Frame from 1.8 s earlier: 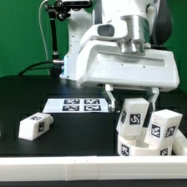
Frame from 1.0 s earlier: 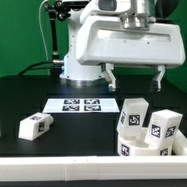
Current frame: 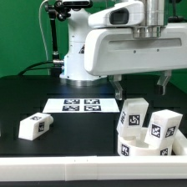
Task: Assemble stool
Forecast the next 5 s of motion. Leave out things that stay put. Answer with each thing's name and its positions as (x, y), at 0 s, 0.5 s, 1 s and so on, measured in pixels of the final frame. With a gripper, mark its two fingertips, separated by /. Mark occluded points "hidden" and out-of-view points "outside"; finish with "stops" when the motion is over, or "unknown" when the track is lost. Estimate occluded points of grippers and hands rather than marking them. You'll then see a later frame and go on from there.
white tagged stool leg: (132, 119) (132, 119) (132, 119) (132, 119) (132, 119) (132, 120) (132, 121) (132, 121) stops
white tagged stool leg: (163, 130) (163, 130) (163, 130) (163, 130) (163, 130) (164, 131) (164, 131) (164, 132) (165, 133) (167, 134) (166, 135)
round white stool seat: (145, 144) (145, 144) (145, 144) (145, 144) (145, 144) (145, 145) (145, 145) (145, 146) (147, 146) (150, 147) (150, 147)
gripper: (125, 99)/(156, 95) (121, 104)/(142, 98) (124, 107)/(132, 100) (135, 112)/(126, 104) (131, 111)/(126, 105) (130, 110)/(127, 106) (125, 110)/(131, 106) (122, 109)/(136, 108) (122, 109)/(139, 108) (124, 108)/(143, 108) (128, 108)/(145, 110)

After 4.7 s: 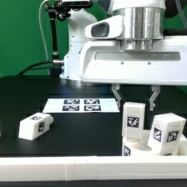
white tagged stool leg: (134, 122) (132, 122) (131, 122) (129, 122) stops
white tagged stool leg: (167, 134) (165, 135) (164, 136) (162, 136) stops
gripper: (126, 108)/(145, 109) (129, 108)/(145, 110) (132, 108)/(141, 110) (135, 107)/(142, 111) (133, 96)/(152, 99) (126, 98)/(158, 99) (122, 99)/(160, 97) (122, 101)/(155, 97) (123, 103)/(146, 97) (126, 106)/(136, 99) (130, 113)/(130, 105)

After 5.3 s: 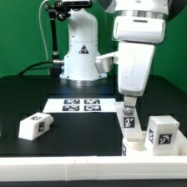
white tagged stool leg: (129, 122) (128, 122) (130, 121) (131, 122) (132, 122) (133, 122) (136, 123) (139, 123) stops
white tagged stool leg: (162, 136) (163, 136) (163, 136) (162, 136) (162, 136) (161, 136) (160, 136) (157, 136) stops
gripper: (129, 114)/(129, 107) (128, 113)/(130, 108) (124, 112)/(135, 109) (122, 111)/(139, 110) (123, 111)/(141, 111) (125, 110)/(143, 112) (129, 110)/(143, 113) (136, 110)/(143, 114) (137, 107)/(145, 113) (134, 101)/(160, 106) (127, 103)/(164, 104)

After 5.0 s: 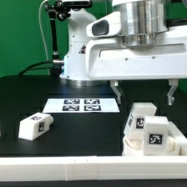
white tagged stool leg: (140, 123) (140, 123) (140, 123) (140, 123) (140, 123) (139, 123) (138, 123) (138, 124) (138, 125) (138, 126) (136, 125)
white tagged stool leg: (156, 136) (156, 136) (156, 136) (156, 136) (156, 136) (155, 136) (155, 136) (152, 136) (147, 136) stops
gripper: (127, 103)/(164, 104) (127, 104)/(163, 99) (127, 105)/(157, 99) (138, 107)/(151, 98) (139, 115)/(139, 105) (135, 116)/(132, 109) (133, 115)/(131, 110) (127, 114)/(135, 110) (127, 113)/(142, 111) (127, 112)/(145, 112) (129, 112)/(147, 113)

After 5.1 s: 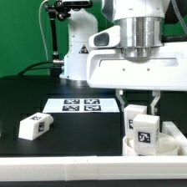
white tagged stool leg: (136, 125) (134, 124) (137, 124) (141, 123) (145, 122) (147, 121) stops
white tagged stool leg: (146, 136) (143, 134) (139, 133) (135, 131) (132, 129) stops
gripper: (131, 112)/(148, 114) (135, 111)/(149, 113) (140, 110)/(147, 113) (149, 110)/(150, 113) (155, 109)/(150, 113) (156, 107)/(149, 115) (156, 98)/(161, 104) (147, 98)/(170, 101) (141, 99)/(174, 99) (136, 100)/(172, 96) (136, 101)/(167, 95)

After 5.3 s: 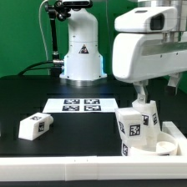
white tagged stool leg: (147, 121) (147, 121) (147, 121) (146, 121) (147, 121) (151, 121) (158, 121) (162, 121) (166, 121) (168, 121) (168, 121)
white tagged stool leg: (131, 129) (131, 129) (131, 129) (131, 129) (130, 128) (127, 127) (127, 123) (129, 120) (131, 118) (137, 111) (141, 107)
round white stool seat: (150, 147) (150, 147) (150, 147) (150, 147) (149, 148) (148, 149) (148, 146) (148, 145) (148, 143) (145, 138) (142, 135)
gripper: (146, 102)/(168, 95) (148, 104)/(161, 97) (144, 109)/(158, 101) (147, 108)/(154, 104) (146, 108)/(156, 104) (144, 107)/(161, 106) (150, 105)/(168, 106) (155, 104)/(171, 107) (159, 104)/(171, 107) (166, 103)/(169, 108) (169, 103)/(167, 108)

